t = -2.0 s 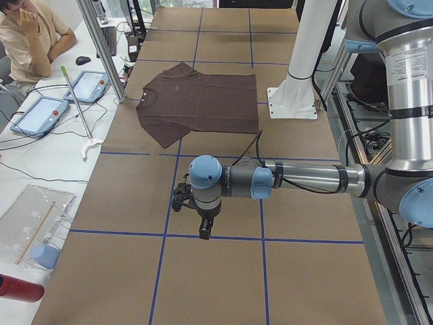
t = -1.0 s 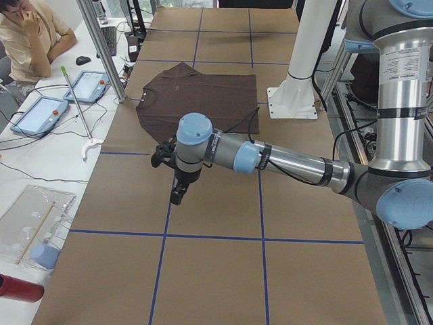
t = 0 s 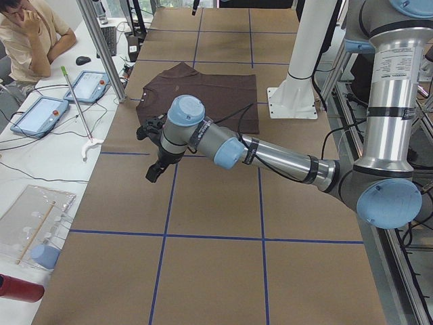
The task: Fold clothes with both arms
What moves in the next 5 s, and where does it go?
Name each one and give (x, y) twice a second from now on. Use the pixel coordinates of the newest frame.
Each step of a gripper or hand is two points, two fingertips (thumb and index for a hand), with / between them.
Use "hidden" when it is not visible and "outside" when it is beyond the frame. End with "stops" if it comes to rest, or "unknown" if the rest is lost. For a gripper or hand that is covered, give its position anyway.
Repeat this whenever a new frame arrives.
robot's left gripper: (153, 180)/(170, 164) (153, 179)/(170, 163) (152, 179)/(170, 162) (152, 179)/(170, 163) (152, 179)/(170, 163) (152, 179)/(170, 163) (152, 179)/(170, 162) (152, 179)/(170, 163) (152, 179)/(170, 162) (152, 179)/(170, 162) (143, 164)/(162, 150)
robot's right gripper: (194, 15)/(194, 11) (181, 45)/(184, 41) (177, 61)/(179, 56) (180, 64)/(181, 60) (181, 66)/(182, 62) (181, 66)/(182, 62) (181, 65)/(181, 64) (177, 64)/(177, 64) (173, 74)/(173, 74) (172, 81)/(174, 78) (169, 71)/(173, 65)

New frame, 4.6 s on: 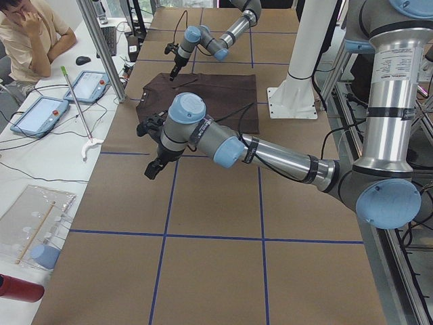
robot's left gripper: (152, 178)/(169, 162) (142, 157)/(160, 142) (151, 133)/(164, 119) (155, 136)/(158, 125) (160, 143)/(161, 134) (162, 149)/(163, 140) (163, 148)/(164, 141) (163, 140)/(163, 140) (165, 123)/(165, 122) (169, 114)/(169, 113) (169, 113)/(170, 107)
robot's right gripper: (171, 81)/(174, 77) (170, 64)/(173, 57) (179, 35)/(179, 29) (188, 21)/(187, 16) stops

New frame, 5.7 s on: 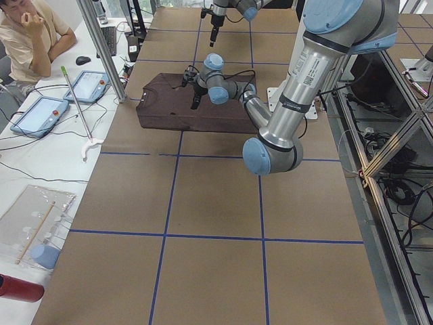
human hand on the left: (22, 22)/(26, 14) (25, 22)/(30, 16) (28, 23)/(34, 18) (30, 23)/(38, 21) (31, 22)/(44, 26) stops
robot's left gripper: (191, 109)/(194, 96) (223, 116)/(225, 102) (248, 128)/(248, 116) (255, 132)/(254, 124) (257, 134)/(256, 126) (256, 132)/(256, 129) (256, 130)/(256, 130) (254, 130)/(254, 130) stops
robot's right gripper: (210, 47)/(212, 42) (234, 63)/(236, 58) (239, 65)/(242, 59) (240, 65)/(242, 59) (240, 65)/(242, 59) (240, 65)/(242, 59) (241, 65)/(243, 60) (246, 71)/(248, 66) (250, 76)/(252, 70) (254, 78)/(255, 74) (255, 77)/(256, 76)

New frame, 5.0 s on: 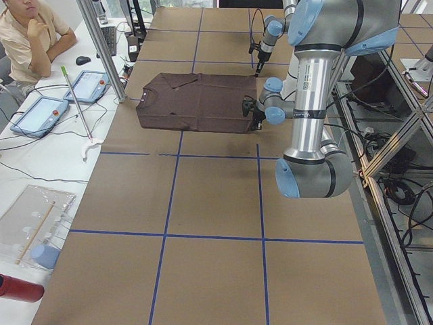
human hand on the left: (31, 22)/(47, 26) (31, 22)/(47, 26) (31, 22)/(47, 27) (31, 23)/(47, 27) (32, 24)/(47, 28) (36, 28)/(45, 32) (40, 32)/(43, 36) (24, 36)/(26, 40) (18, 44)/(21, 48) (38, 58)/(43, 60) (42, 62)/(48, 64)
human hand on the right: outside outside outside outside outside outside (40, 66)/(40, 72) (37, 53)/(38, 58) (36, 45)/(38, 51) (40, 56)/(42, 61) (41, 60)/(43, 64)
robot's left gripper: (252, 130)/(252, 130) (252, 128)/(252, 128) (266, 103)/(266, 103) (258, 88)/(258, 88) (218, 89)/(218, 89) (188, 100)/(188, 99) (168, 115)/(168, 115) (163, 124)/(163, 124) (165, 127)/(168, 122) (189, 134)/(194, 122) (213, 137)/(214, 129)
robot's right gripper: (255, 77)/(256, 77) (255, 74)/(255, 74) (261, 53)/(261, 52) (254, 38)/(254, 38) (225, 35)/(225, 35) (200, 46)/(200, 46) (182, 62)/(182, 62) (178, 69)/(178, 69) (177, 70)/(179, 67) (177, 68)/(181, 61) (178, 67)/(182, 60)

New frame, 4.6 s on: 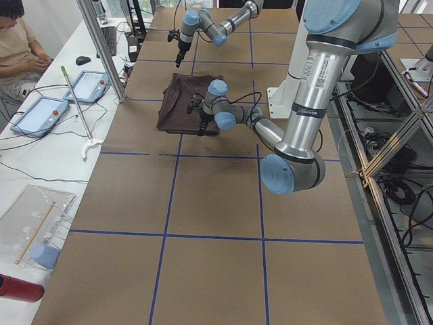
dark brown T-shirt: (191, 105) (191, 105) (191, 105) (190, 107) (183, 115) (177, 119) (171, 122) (168, 124) stops
human hand on the left: (43, 61)/(49, 64) (42, 62)/(48, 65) (41, 62)/(47, 66) (37, 64)/(42, 68) (26, 68)/(30, 72) (21, 69)/(25, 74) (15, 71)/(20, 76) (9, 70)/(14, 74) (4, 66)/(9, 70) outside outside
human hand on the right: (41, 58)/(43, 63) (41, 60)/(43, 65) (42, 62)/(43, 66) (39, 63)/(40, 68) (28, 64)/(30, 70) (21, 67)/(23, 73) (14, 69)/(17, 76) (8, 68)/(11, 75) (2, 64)/(5, 70) outside outside
robot's left gripper: (197, 136)/(201, 123) (215, 137)/(216, 130) (217, 134)/(217, 131) (212, 134)/(212, 134) (174, 150)/(174, 149) (136, 149)/(136, 149) (133, 149)/(138, 142) (136, 149)/(145, 137) stops
robot's right gripper: (177, 68)/(181, 60) (178, 67)/(182, 60) (178, 67)/(182, 60) (178, 67)/(182, 60) (178, 68)/(182, 60) (178, 66)/(182, 59) (176, 71)/(181, 64) (172, 85)/(177, 81) (176, 95)/(180, 90) (179, 99)/(182, 95) (180, 99)/(182, 96)

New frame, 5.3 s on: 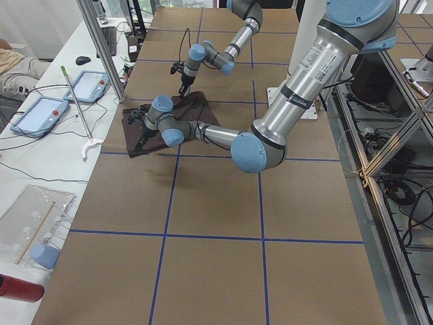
dark brown T-shirt: (168, 124) (177, 118) (186, 113) (194, 107) (198, 104) stops
robot's left gripper: (137, 151)/(145, 139) (139, 150)/(147, 138) (139, 149)/(148, 137) (140, 147)/(149, 135) (141, 146)/(149, 134) (166, 133)/(172, 119) (211, 122)/(211, 107) (230, 122)/(228, 114) (235, 125)/(233, 117) (238, 125)/(235, 118) (238, 123)/(237, 121)
robot's right gripper: (181, 98)/(181, 98) (184, 96)/(184, 96) (205, 90)/(205, 90) (218, 84)/(218, 84) (221, 82)/(222, 77) (222, 75)/(224, 72) (223, 72)/(225, 70) stops

